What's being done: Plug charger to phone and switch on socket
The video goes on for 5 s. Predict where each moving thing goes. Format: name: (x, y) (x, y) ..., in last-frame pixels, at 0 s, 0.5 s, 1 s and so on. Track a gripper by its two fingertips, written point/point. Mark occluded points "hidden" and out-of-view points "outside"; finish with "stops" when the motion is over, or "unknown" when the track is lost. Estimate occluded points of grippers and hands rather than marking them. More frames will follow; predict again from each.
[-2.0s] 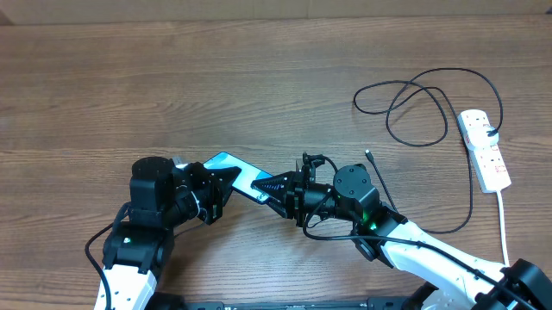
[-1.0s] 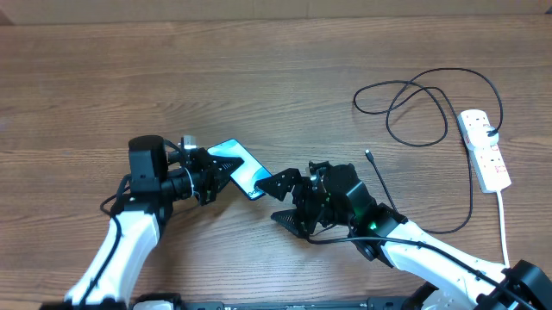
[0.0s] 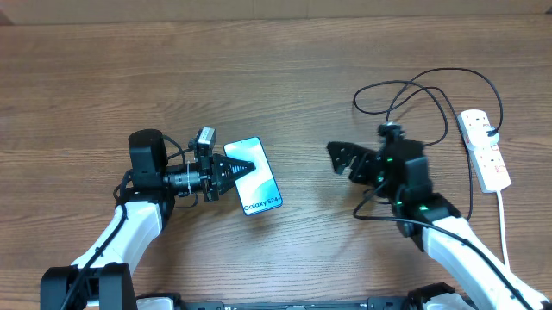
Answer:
blue-screen smartphone: (253, 176) (253, 174) (252, 173) (252, 172) (252, 172) (252, 172) (251, 171) (247, 145) stops
black charging cable: (430, 131) (430, 131) (430, 131) (430, 131) (429, 132) (426, 133) (414, 147) (410, 153) (403, 153) (398, 153) (396, 152)
robot's left gripper: (253, 170)/(253, 170) (253, 169)/(253, 169) (252, 167)/(252, 167) (252, 166)/(252, 166) (252, 166)/(252, 166) (252, 166)/(252, 166) (252, 164)/(252, 164) (247, 139)/(247, 139) stops
robot's right gripper: (333, 146)/(364, 153) (362, 152)/(398, 157) (363, 161)/(396, 163) (369, 170)/(384, 168) (374, 163)/(377, 162) (359, 168)/(359, 168) (327, 193)/(327, 193) (316, 205)/(316, 205) (291, 209)/(291, 209) (275, 199)/(275, 199) (273, 194)/(273, 194)

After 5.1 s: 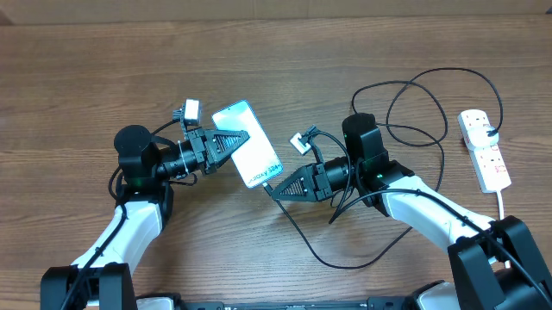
blue-screen smartphone: (247, 144) (246, 143) (247, 145) (239, 142) (233, 142) (240, 142) stops
robot's left gripper: (247, 138)/(247, 138) (247, 138)/(247, 138) (248, 140)/(248, 140) (235, 135)/(235, 135) (233, 137)/(233, 137) (238, 136)/(238, 136) stops

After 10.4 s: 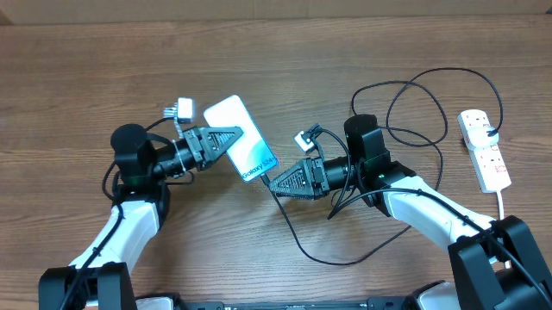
blue-screen smartphone: (241, 138) (239, 138) (246, 139) (245, 141) (240, 142) (242, 143) (245, 145) (245, 147) stops
robot's left gripper: (241, 134)/(241, 134) (240, 133)/(240, 133) (246, 134)/(246, 134) (246, 136)/(247, 136) (238, 137)/(238, 137) (239, 137)/(239, 137) (246, 140)/(246, 140) (247, 143)/(247, 143) stops
robot's right gripper: (272, 188)/(277, 190) (272, 188)/(277, 191) (262, 201)/(265, 201) (262, 198)/(265, 198) (269, 189)/(272, 190) (266, 195)/(269, 195) (267, 197)/(267, 197) (266, 199)/(266, 199) stops

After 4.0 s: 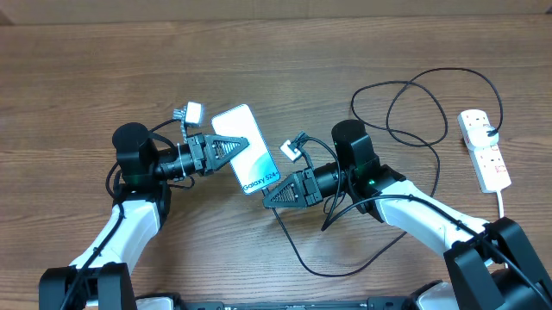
blue-screen smartphone: (246, 149) (246, 149) (247, 150) (251, 153) (255, 155) (260, 157) (259, 156) (257, 159) (262, 177) stops
black charging cable: (393, 156) (393, 156) (393, 157) (393, 158) (394, 159) (394, 160) (392, 160) (389, 162) (386, 166) stops
robot's left gripper: (247, 146)/(247, 146) (249, 146)/(249, 146) (249, 147)/(249, 147) (252, 148)/(252, 148) (241, 154)/(241, 154) (258, 168)/(259, 168) (258, 151)/(258, 151) (257, 146)/(258, 146) (264, 174)/(264, 174) (261, 177)/(262, 176) (259, 175)/(260, 174)
robot's right gripper: (265, 200)/(265, 200) (265, 201)/(265, 201) (265, 201)/(265, 201) (264, 199)/(266, 199) (270, 179)/(286, 176) (303, 153)/(328, 157) (323, 151)/(350, 149) (354, 173)/(389, 161) (358, 186)/(394, 180) (360, 188)/(398, 183) (360, 192)/(398, 188)

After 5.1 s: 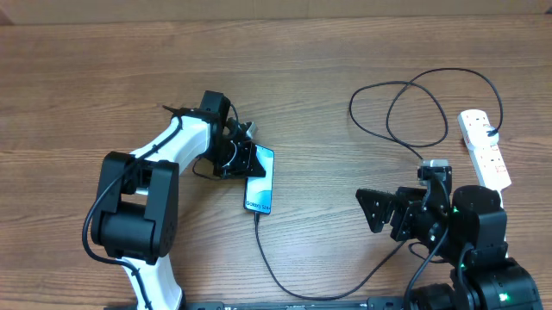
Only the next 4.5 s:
robot's left gripper: (259, 174)/(260, 174) (260, 176)/(262, 175) (256, 179)/(263, 178) (255, 180)/(264, 178) (254, 180)/(267, 177) (250, 182)/(267, 178) stops

